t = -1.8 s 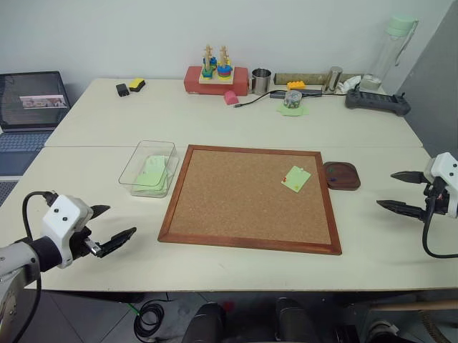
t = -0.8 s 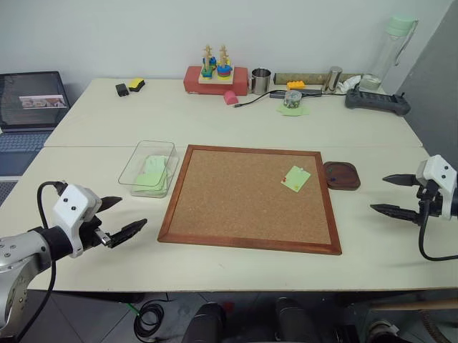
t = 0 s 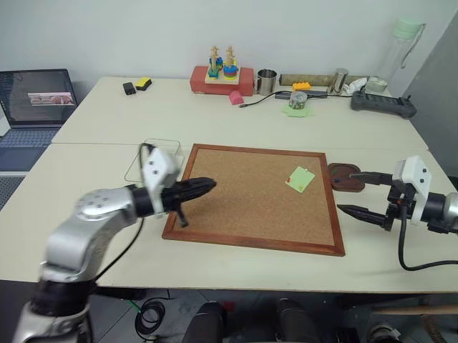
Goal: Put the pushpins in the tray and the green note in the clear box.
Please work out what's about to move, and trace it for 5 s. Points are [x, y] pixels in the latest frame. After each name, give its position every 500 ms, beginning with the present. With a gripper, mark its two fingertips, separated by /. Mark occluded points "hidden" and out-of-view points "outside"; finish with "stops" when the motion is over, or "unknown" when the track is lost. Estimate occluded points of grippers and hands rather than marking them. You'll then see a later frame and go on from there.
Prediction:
white pushpin: [306, 171] [306, 171] [306, 171] [305, 170] [304, 170] [320, 170] [337, 170] [347, 171] hidden [345, 172] [345, 172]
left gripper: [217, 184]/[214, 181] [243, 194]/[241, 192] [246, 197]/[244, 194] [245, 196]/[243, 194] stops
right gripper: [336, 206]/[349, 176] [301, 180]/[320, 160] [295, 174]/[315, 159] [298, 173]/[308, 166] [302, 171]/[304, 169] [318, 172]/[320, 169] [334, 172]/[337, 169] [333, 178]/[341, 168] [303, 185]/[313, 174] [288, 189]/[300, 177] [290, 187]/[296, 181]

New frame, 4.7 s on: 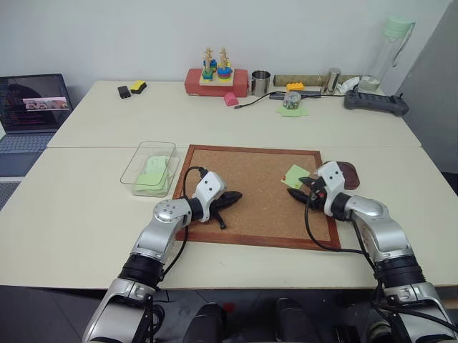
green note: [296, 177] [296, 177] [296, 178] [296, 179] [296, 179] [296, 179] [296, 179] [294, 172] [292, 165] [279, 165] [264, 175]
yellow pushpin: [296, 186] [295, 186] [297, 172] [336, 169] [336, 174] hidden [336, 174] stops
red pushpin: [284, 178] [284, 178] [284, 178] [284, 178] [284, 178] [284, 178] [283, 178] [281, 173] [279, 168] [265, 177] [254, 194]
left gripper: [243, 195]/[240, 193] [242, 195]/[240, 193] [242, 195]/[240, 193] [242, 195]/[240, 193] [242, 195]/[240, 193] [241, 196]/[239, 194] [241, 197]/[239, 194] [241, 197]/[239, 194] [241, 197]/[239, 194] [239, 189]/[235, 186] [247, 176]/[237, 170]
right gripper: [287, 189]/[298, 179] [293, 186]/[295, 183] [294, 173]/[297, 170] [334, 171]/[337, 167] [328, 178]/[342, 169] [296, 177]/[309, 166] [276, 179]/[286, 171] [275, 174]/[282, 168] [275, 168]/[279, 164] [262, 177]/[264, 175] [251, 196]/[251, 193]

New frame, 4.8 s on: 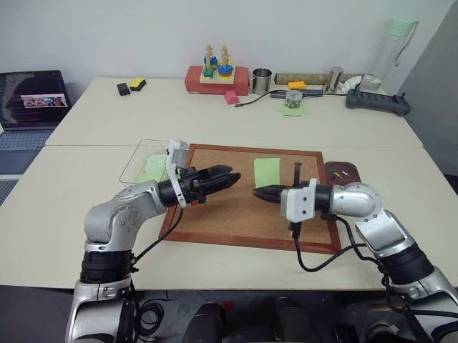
green note: [267, 173] [259, 177] [253, 180] [247, 180] [243, 176] [245, 176] [248, 178] [230, 162] [167, 144] [151, 161] [155, 169]
red pushpin: [256, 191] [251, 199] [246, 203] [245, 202] [265, 182] [316, 172] [344, 175] hidden hidden hidden [351, 178]
left gripper: [240, 174]/[233, 168] [256, 179]/[243, 173] [260, 183]/[252, 180] [255, 182]/[252, 180] [250, 175]/[248, 174] [253, 174]/[250, 173] [257, 175]/[254, 175] [238, 160]/[235, 159] [174, 143]/[171, 141] [149, 144]/[137, 143] [145, 170]/[126, 156]
right gripper: [253, 193]/[253, 190] [247, 200]/[248, 197] [242, 205]/[243, 202] [241, 203]/[242, 200] [262, 184]/[263, 180] [313, 173]/[316, 170] [335, 178]/[345, 171] [319, 165]/[333, 153] [284, 164]/[294, 147] [265, 173]/[272, 153] [304, 185]/[314, 159]

